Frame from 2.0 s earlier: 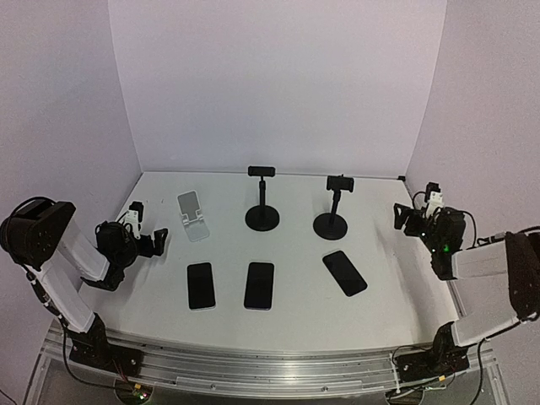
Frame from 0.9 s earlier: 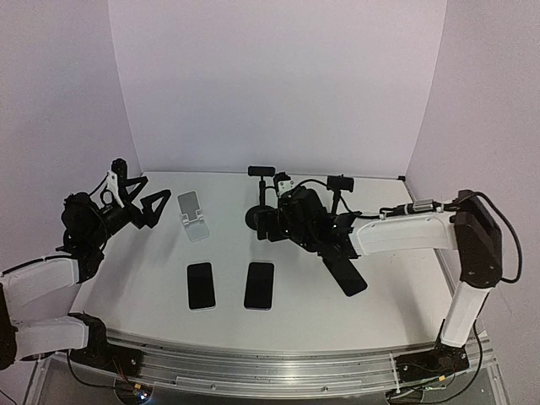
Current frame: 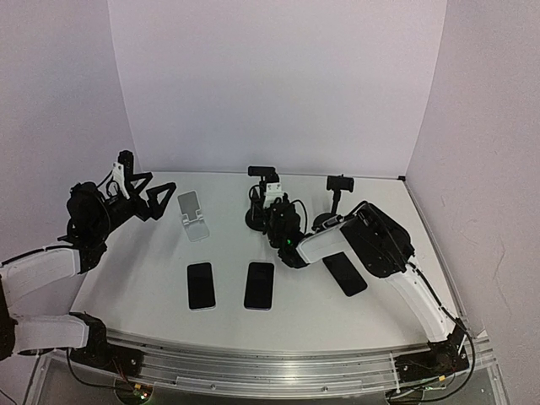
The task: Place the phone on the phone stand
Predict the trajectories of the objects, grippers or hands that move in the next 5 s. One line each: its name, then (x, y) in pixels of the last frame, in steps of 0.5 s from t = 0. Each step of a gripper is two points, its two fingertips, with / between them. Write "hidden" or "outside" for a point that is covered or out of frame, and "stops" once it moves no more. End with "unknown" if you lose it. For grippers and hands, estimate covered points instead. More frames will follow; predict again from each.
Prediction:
black smartphone: (259, 285) (259, 285) (259, 285) (259, 285) (259, 285) (259, 285) (259, 285) (261, 285) (264, 285) (266, 285) (250, 265)
black round-base phone stand: (262, 201) (259, 201) (254, 214) stops
robot's left gripper: (151, 174)/(174, 185) (150, 171)/(174, 181) (150, 171)/(174, 181) (149, 170)/(173, 180) (148, 176)/(170, 180) (144, 205)/(166, 197) (145, 217)/(166, 204) (148, 213)/(168, 201) (147, 213)/(168, 200) (147, 210)/(169, 200) (184, 217)/(199, 219)
robot's right gripper: (254, 190)/(272, 188) (257, 192)/(260, 191) (252, 205)/(255, 205) (244, 221)/(267, 215) (228, 265)/(260, 243) (241, 263)/(279, 255) (243, 290)/(278, 291) (247, 287)/(281, 286) (250, 289)/(280, 287) (256, 288)/(272, 286) (232, 256)/(253, 252)

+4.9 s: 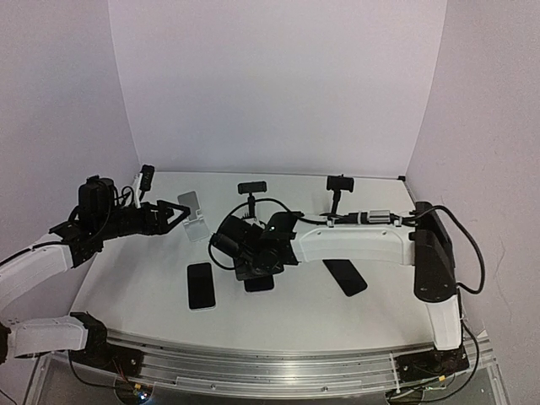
black smartphone: (256, 267) (223, 254) (197, 236) (205, 216) (204, 205) (201, 183) (194, 184) (207, 168) (231, 154) (243, 150) (245, 150)
robot's left gripper: (173, 212)/(189, 211) (200, 218)/(210, 221) (204, 209)/(204, 210) (202, 195)/(202, 196) (198, 197)/(197, 198) (203, 175)/(195, 184) (199, 166)/(198, 167) (211, 152)/(211, 152) (242, 133)/(243, 134) (248, 131)/(248, 131) (249, 134)/(249, 134)
robot's right gripper: (243, 266)/(263, 263) (200, 242)/(223, 235) (186, 236)/(224, 220) (218, 215)/(245, 202) (206, 241)/(207, 241) (203, 209)/(203, 209) (195, 214)/(196, 213) (223, 184)/(246, 173) (270, 181)/(285, 177) (265, 188)/(284, 183) (261, 187)/(275, 183)

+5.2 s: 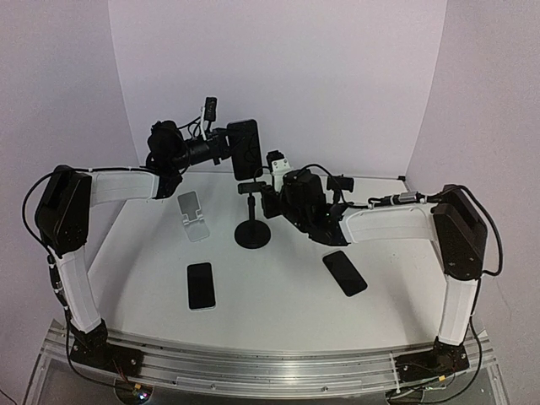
black smartphone: (245, 150) (249, 153) (252, 156) (249, 156) (249, 157) (249, 160) (252, 164) (252, 166) stops
robot's left gripper: (249, 133)/(249, 134) (252, 133)/(253, 134) (255, 140)/(256, 140) (252, 141)/(252, 141) (251, 144)/(251, 144) (250, 148)/(250, 149) (255, 152)/(256, 153) (257, 155)/(257, 156) (251, 156)/(252, 157) stops
robot's right gripper: (261, 188)/(272, 185) (264, 188)/(267, 187) (265, 188)/(265, 188) (266, 188)/(266, 188) (266, 189)/(266, 189) (265, 191)/(265, 191) (265, 195)/(265, 195) stops

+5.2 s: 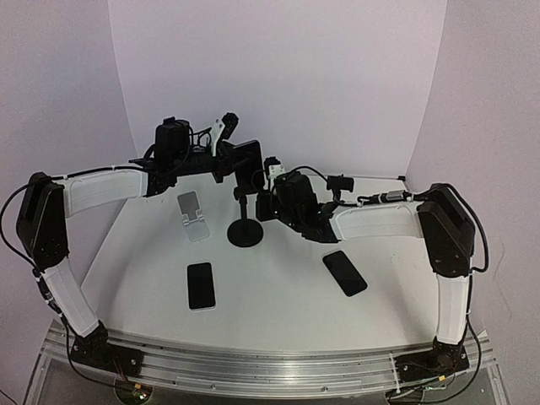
black smartphone: (248, 167) (246, 169) (245, 175) (244, 181) (244, 187) (235, 185) (233, 183) (243, 184) (251, 182) stops
black round-base phone stand: (245, 217) (243, 217) (241, 217) (240, 217) (240, 217) (233, 212) (232, 208) (242, 208) (249, 206) stops
robot's left gripper: (250, 157)/(251, 158) (251, 156)/(252, 157) (249, 168)/(249, 169) (249, 174)/(249, 175) (247, 178)/(248, 180) (241, 176)/(242, 177) (237, 174)/(237, 175) (250, 175)/(250, 177) (258, 174)/(258, 175) stops
robot's right gripper: (262, 195)/(262, 195) (261, 194)/(261, 194) (258, 195)/(258, 195) (259, 194)/(259, 194) (259, 195)/(259, 195) (256, 195)/(266, 193) (256, 196)/(273, 192) (265, 184)/(284, 180) (269, 187)/(289, 183) (269, 187)/(290, 182) (269, 184)/(291, 179)

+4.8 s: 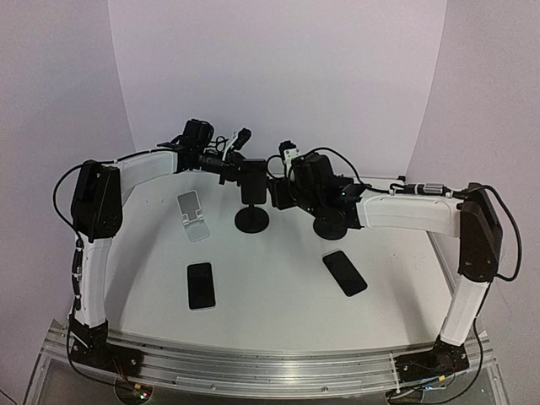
black phone stand with thick clamp: (333, 209) (333, 209) (333, 209) (333, 209) (333, 209) (334, 209) (332, 210) (319, 216) (296, 236) (297, 250) (296, 255)
robot's left gripper: (259, 173)/(259, 174) (260, 169)/(261, 177) (255, 165)/(255, 182) (231, 144)/(232, 165) (203, 150)/(208, 172) (200, 157)/(207, 176) stops
robot's right gripper: (269, 186)/(290, 181) (269, 183)/(291, 178) (267, 184)/(290, 179) (287, 171)/(317, 169) (360, 174)/(381, 177) (345, 180)/(356, 181) (350, 183)/(350, 183) (329, 193)/(329, 193) (311, 210)/(311, 210) (312, 217)/(312, 217) (309, 227)/(317, 226)

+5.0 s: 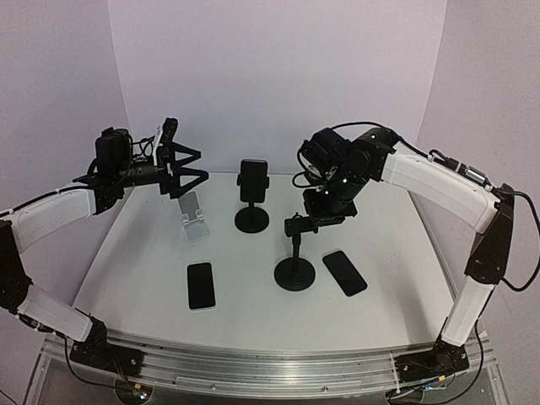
black smartphone with silver edge: (201, 286) (201, 286) (201, 286) (201, 286) (201, 286) (200, 286) (199, 286) (200, 285) (202, 283) (212, 262) (211, 189)
robot's left gripper: (200, 154)/(207, 175) (181, 182)/(198, 186) (164, 244)/(195, 239) (174, 279)/(207, 279) (183, 278)/(217, 276) (185, 287)/(216, 284) (190, 285)/(208, 283) (190, 284)/(211, 282) (191, 280)/(213, 280) (201, 259)/(223, 259) (201, 187)/(222, 185)
robot's right gripper: (310, 226)/(316, 225) (302, 225)/(325, 223) (296, 213)/(324, 213) (298, 218)/(335, 217) (312, 230)/(349, 230) (317, 229)/(353, 230) (321, 227)/(357, 229) (320, 225)/(356, 227) (316, 220)/(352, 222) (308, 197)/(344, 203) (240, 164)/(274, 165)

